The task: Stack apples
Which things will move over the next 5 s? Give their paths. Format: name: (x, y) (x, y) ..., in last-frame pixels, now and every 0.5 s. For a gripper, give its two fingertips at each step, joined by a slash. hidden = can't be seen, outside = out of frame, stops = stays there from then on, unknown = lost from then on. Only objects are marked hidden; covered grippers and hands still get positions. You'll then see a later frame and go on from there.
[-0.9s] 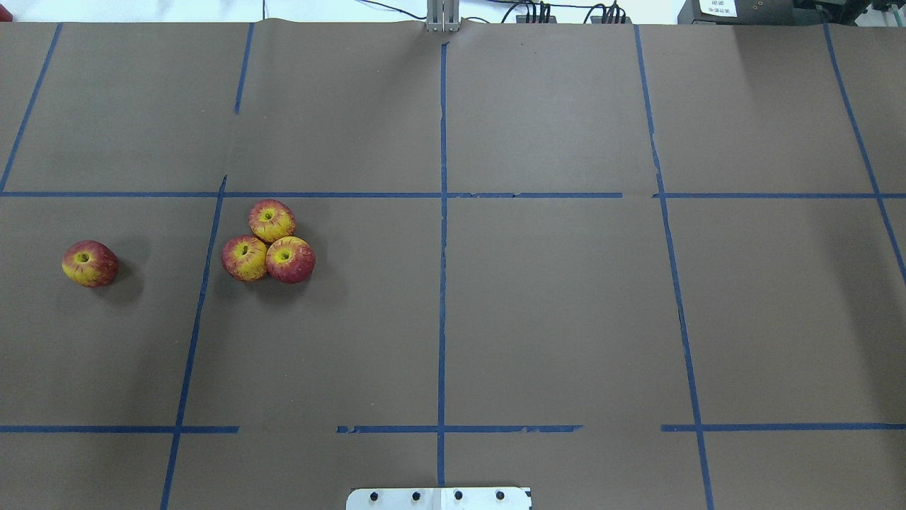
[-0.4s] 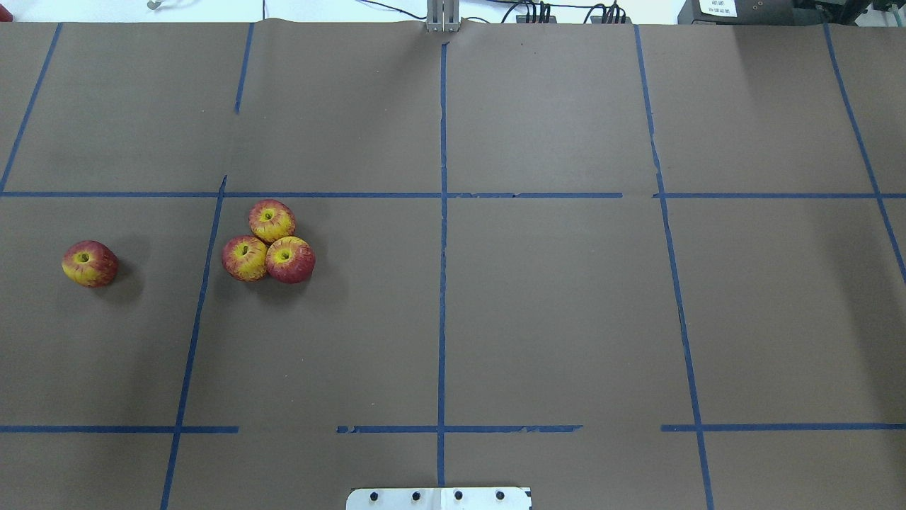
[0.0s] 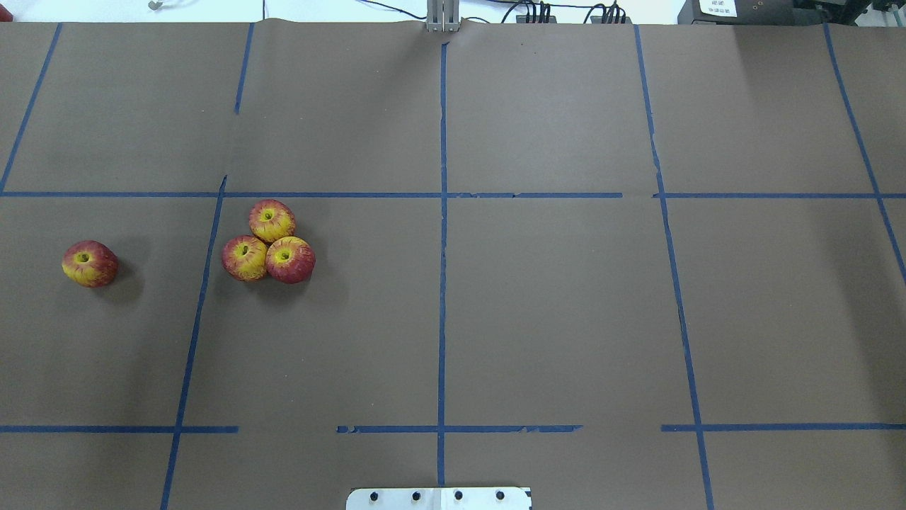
red-yellow apple: (89, 264) (89, 264) (89, 264) (89, 264) (89, 264) (89, 264) (90, 264) (120, 240) (165, 228) (214, 231) (251, 232)
robot's left gripper: outside outside outside/(29, 207) (19, 234)/(74, 237) (44, 244)/(97, 248) (58, 255)/(109, 259) (69, 258)/(114, 262) (90, 244)/(131, 244) (179, 217)/(220, 209) (223, 232)/(264, 224) (232, 234)/(273, 227)

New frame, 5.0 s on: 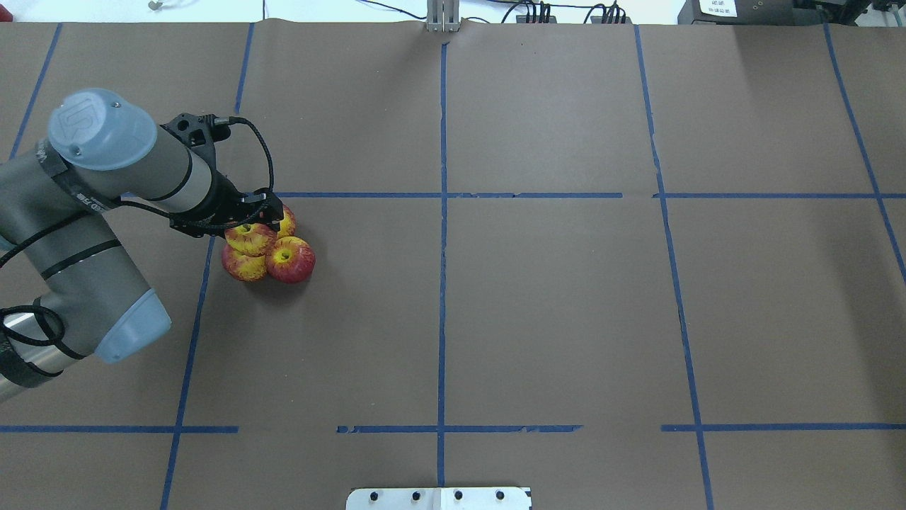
robot's left gripper: (232, 234)/(273, 227) (235, 234)/(275, 227) (229, 234)/(279, 225) (200, 206)/(257, 195) (53, 129)/(121, 129) outside outside outside outside outside outside

